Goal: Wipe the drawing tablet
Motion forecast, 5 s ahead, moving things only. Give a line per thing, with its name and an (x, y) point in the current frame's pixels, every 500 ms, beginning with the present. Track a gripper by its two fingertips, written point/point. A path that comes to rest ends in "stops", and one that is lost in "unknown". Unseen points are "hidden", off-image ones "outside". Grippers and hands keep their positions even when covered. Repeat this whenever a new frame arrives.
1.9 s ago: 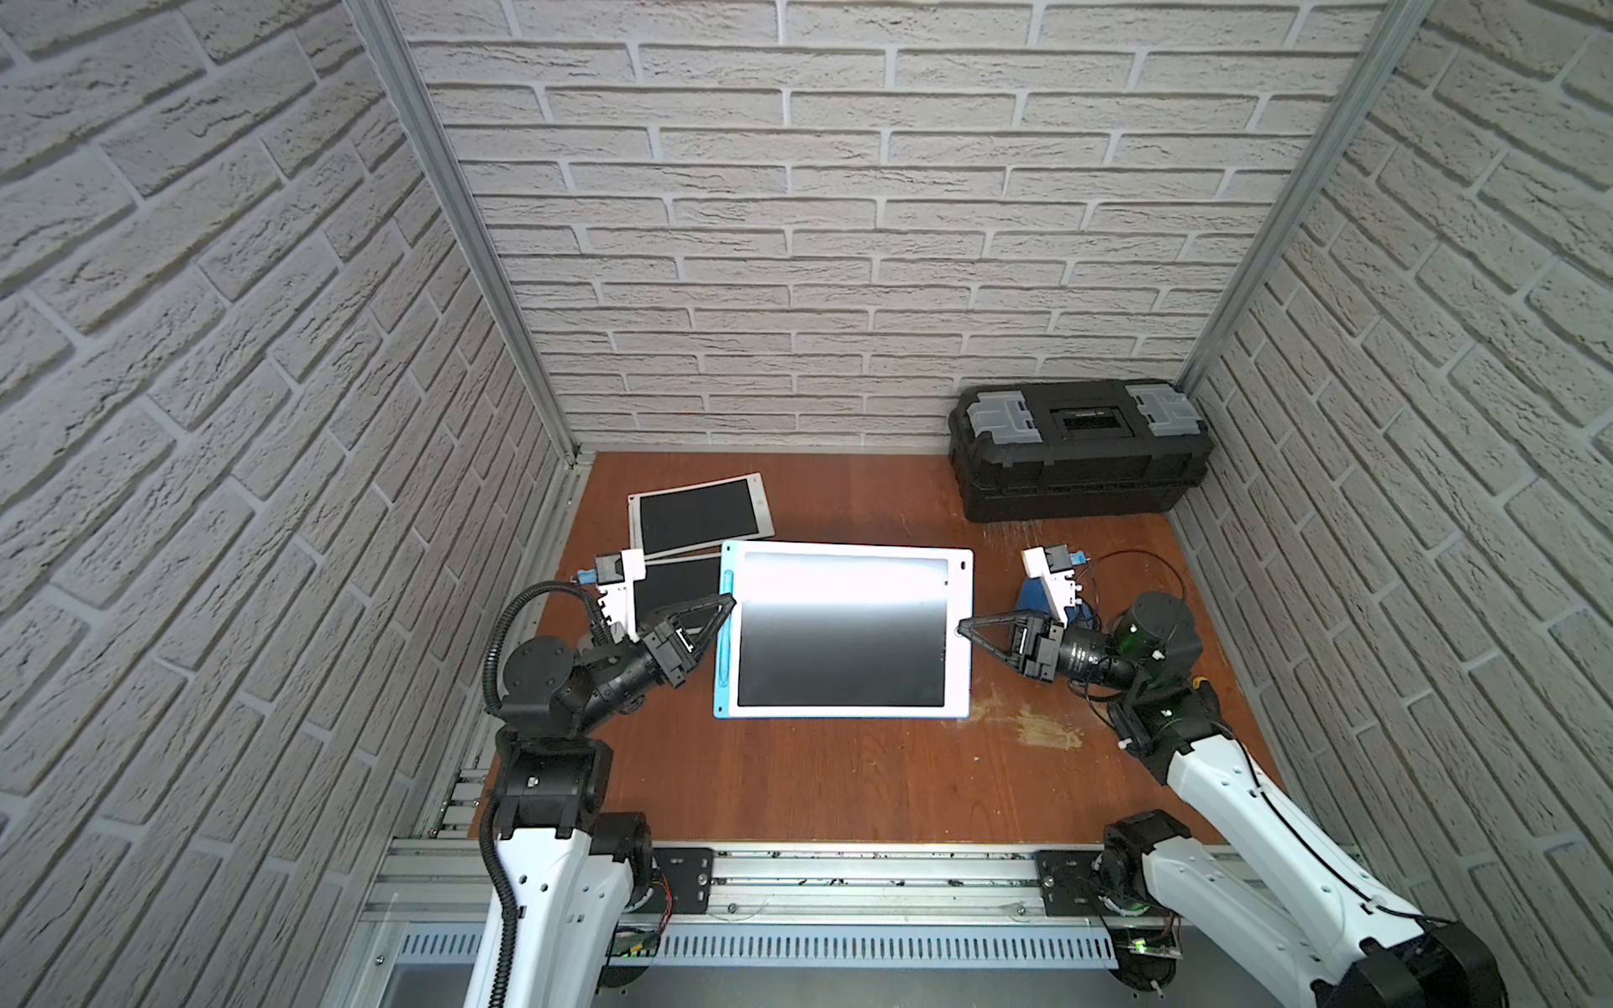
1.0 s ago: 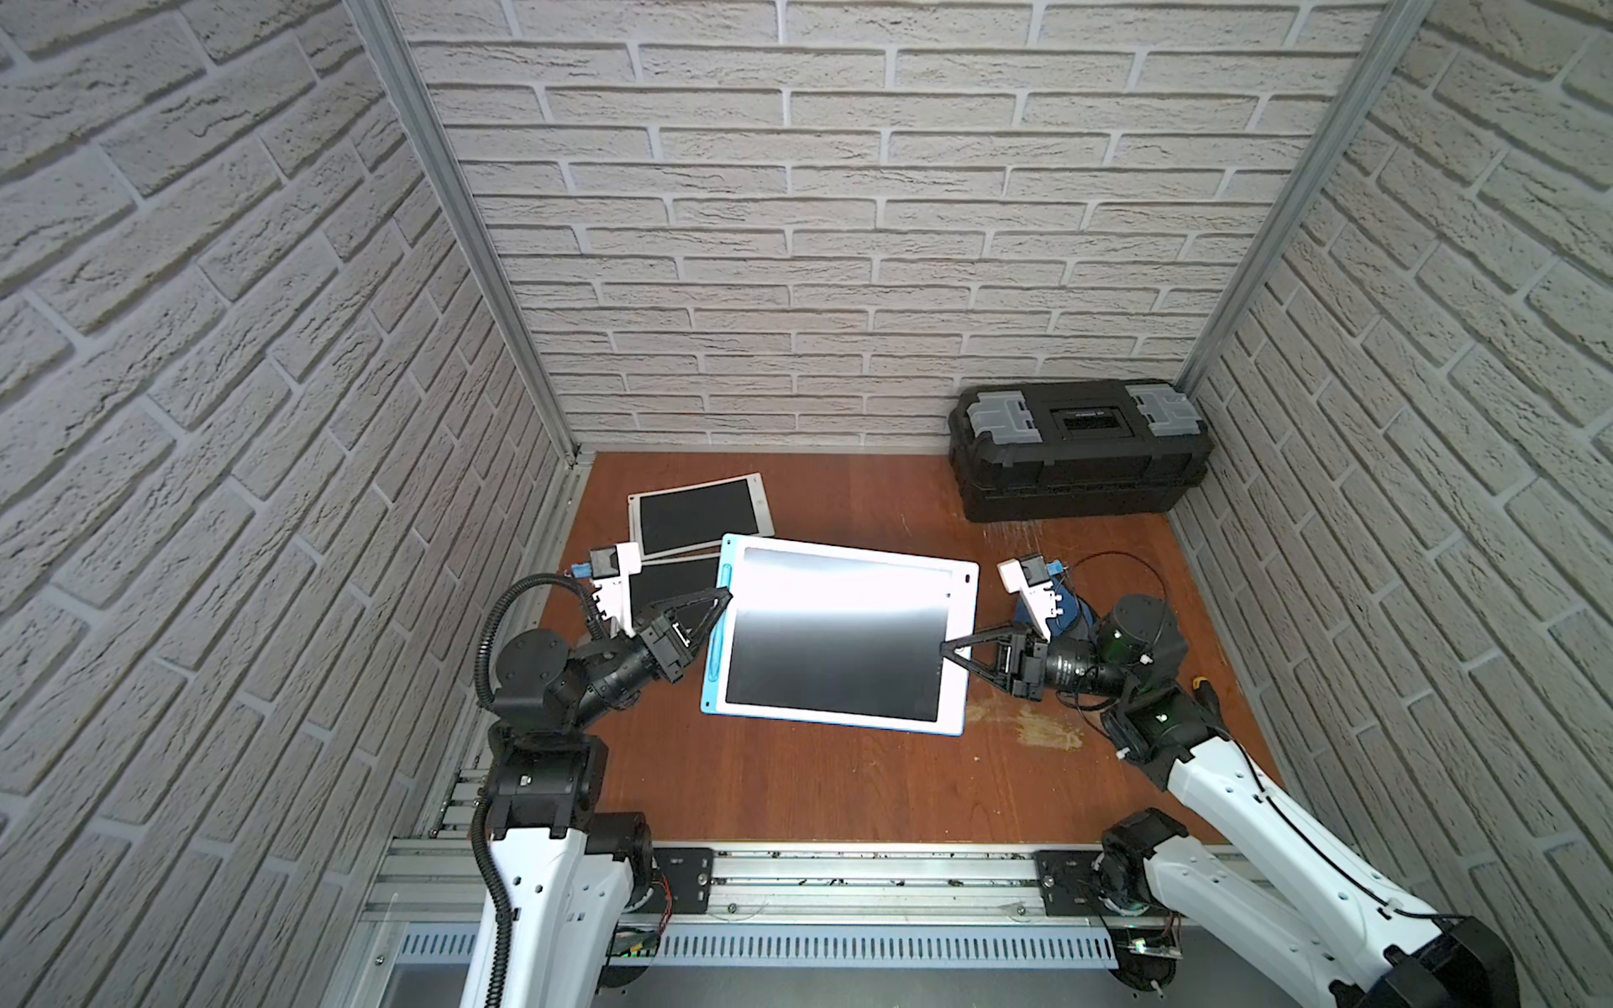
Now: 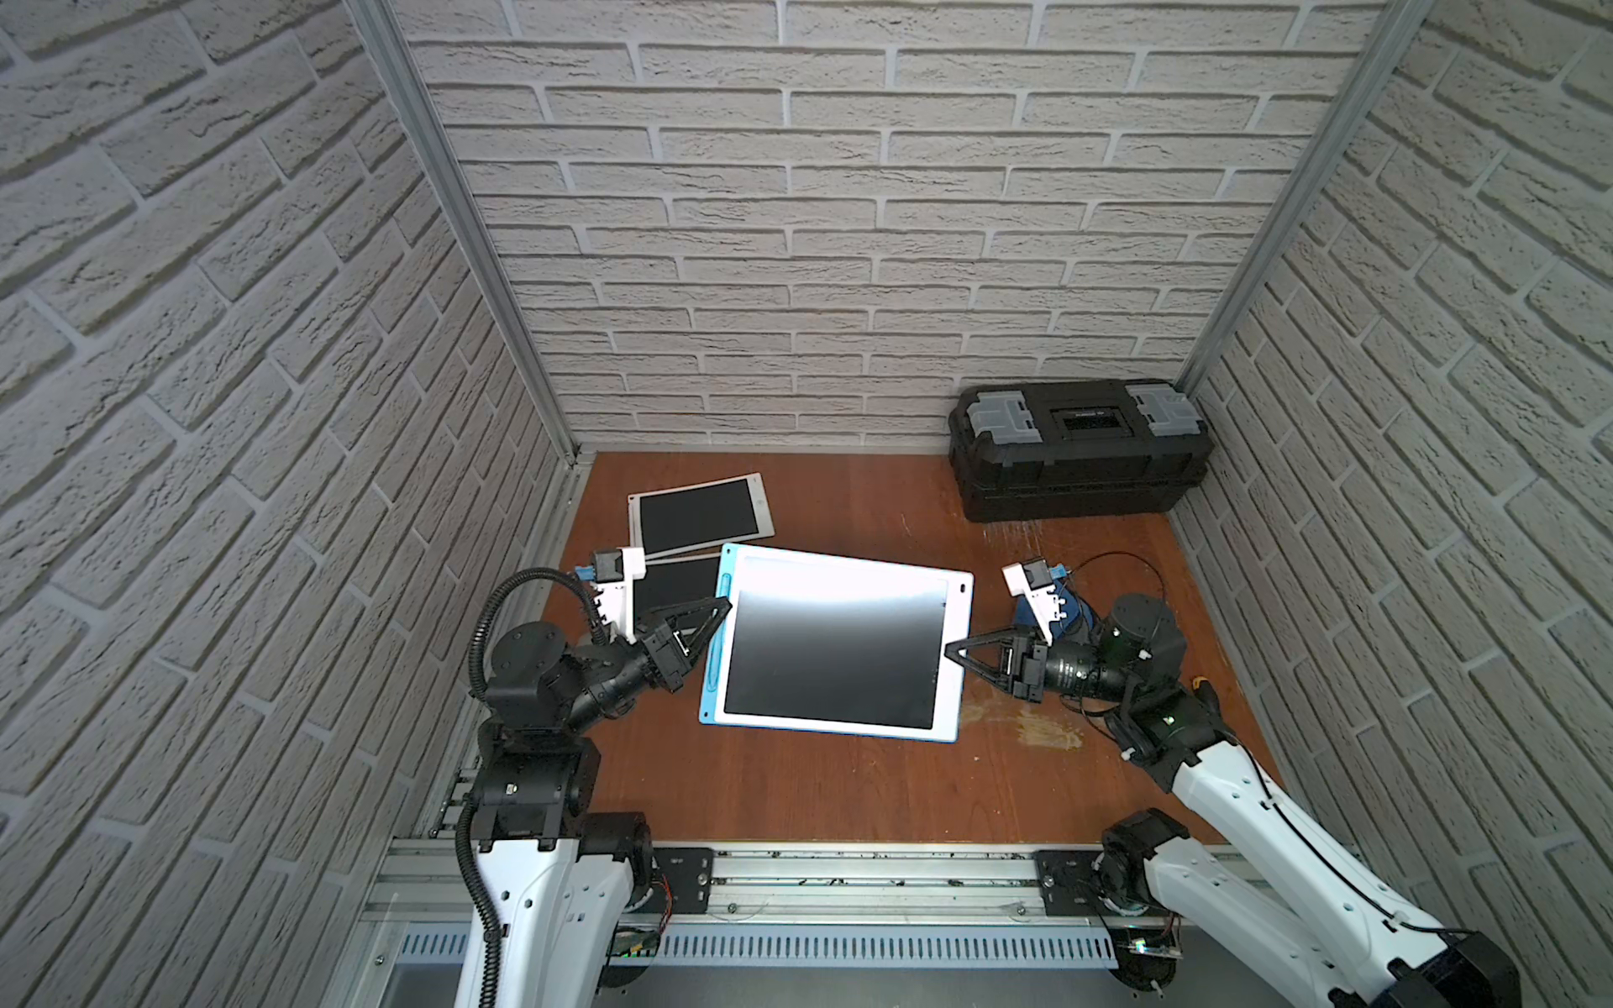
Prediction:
white drawing tablet with blue edge: (839, 640) (844, 638) (893, 569) (912, 508) (886, 513) (851, 538) (828, 550) (835, 561) stops
white drawing tablet: (691, 592) (691, 592) (691, 592) (691, 592) (691, 592) (684, 594) (666, 597) stops
robot's left gripper: (722, 601)/(724, 601) (713, 597)/(726, 600) (652, 609)/(707, 596) (652, 624)/(708, 610) stops
robot's right gripper: (946, 651)/(946, 648) (949, 650)/(949, 649) (955, 538)/(956, 538) (976, 508)/(978, 510) (930, 509)/(931, 510) (921, 524)/(922, 525) (894, 530)/(896, 531) (910, 556)/(915, 559) (919, 544)/(930, 551) (911, 542)/(945, 560) (1001, 533)/(1047, 548)

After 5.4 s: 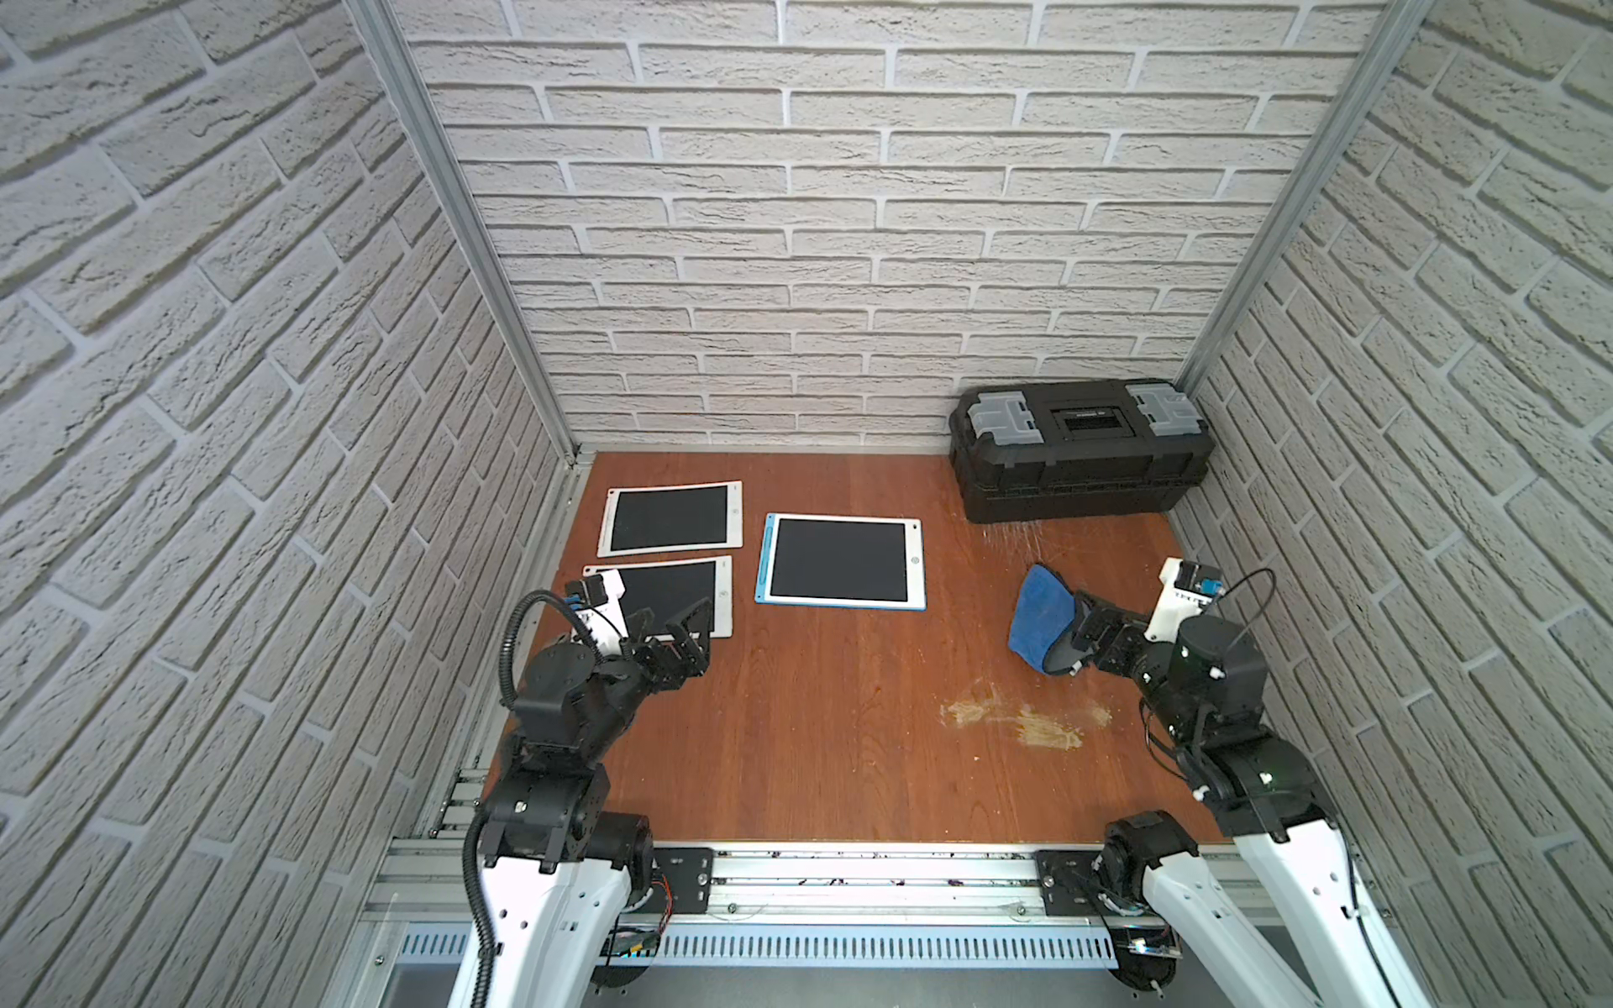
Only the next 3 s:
robot's left gripper: (651, 612)/(707, 602) (651, 607)/(713, 600) (641, 609)/(702, 600) (630, 605)/(696, 603) (560, 631)/(629, 610) (619, 594)/(678, 590) (624, 588)/(683, 586)
robot's right gripper: (1078, 592)/(1142, 611) (1073, 634)/(1142, 651) (1049, 596)/(1109, 604) (1035, 577)/(1097, 580) stops

